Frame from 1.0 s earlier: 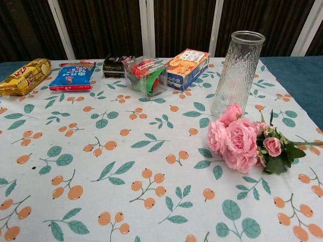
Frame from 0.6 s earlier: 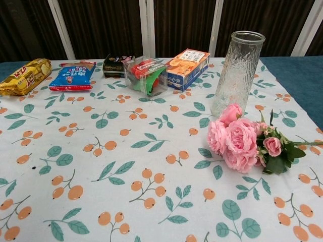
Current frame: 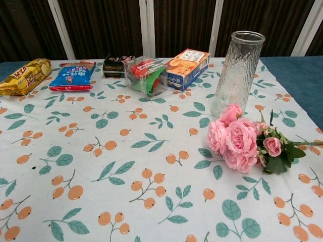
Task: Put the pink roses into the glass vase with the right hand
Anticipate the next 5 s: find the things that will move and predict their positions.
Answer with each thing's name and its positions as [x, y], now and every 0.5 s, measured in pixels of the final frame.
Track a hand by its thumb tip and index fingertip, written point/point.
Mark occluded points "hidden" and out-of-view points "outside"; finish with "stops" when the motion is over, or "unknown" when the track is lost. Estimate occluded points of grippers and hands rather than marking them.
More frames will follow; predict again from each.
pink rose bouquet: [255, 141] [255, 141] [255, 141] [254, 140] [255, 134] [277, 61] hidden [274, 9] [253, 15] [253, 18] [266, 20]
robot hand with orange fingertips: outside [292, 159]/[265, 95] [259, 159]/[238, 103] [253, 161]/[235, 117] [252, 150]/[236, 112] [274, 82]/[258, 44] outside outside outside outside outside

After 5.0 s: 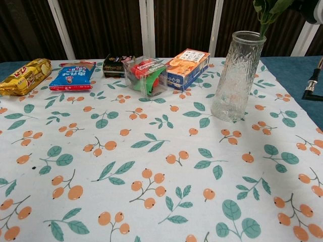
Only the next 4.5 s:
pink rose bouquet: [266, 20] [261, 22] [257, 24] [253, 24] [252, 24] [254, 25] [260, 24] stops
robot hand with orange fingertips: outside outside [255, 0]/[263, 2] [248, 0]/[261, 2] [243, 3]/[262, 3] [250, 10]/[270, 5] [260, 40]/[281, 11] [284, 68]/[298, 25] [315, 84]/[322, 40] outside

